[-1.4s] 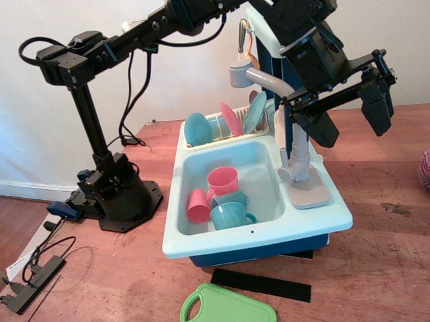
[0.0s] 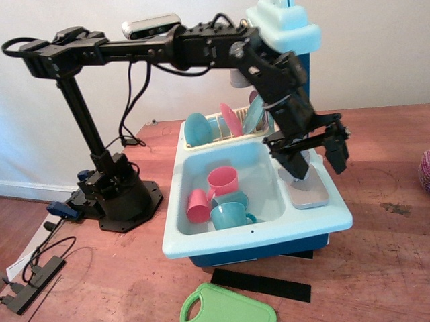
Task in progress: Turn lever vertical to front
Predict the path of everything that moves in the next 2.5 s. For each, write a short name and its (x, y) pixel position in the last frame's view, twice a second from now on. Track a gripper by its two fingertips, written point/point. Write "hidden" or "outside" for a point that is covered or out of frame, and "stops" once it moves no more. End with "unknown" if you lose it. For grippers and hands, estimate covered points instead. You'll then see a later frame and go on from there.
black robot gripper: (302, 178)/(340, 173) (318, 175)/(357, 166) (316, 176)/(352, 172) (298, 174)/(327, 180) (286, 167)/(308, 177) (276, 161)/(294, 174)

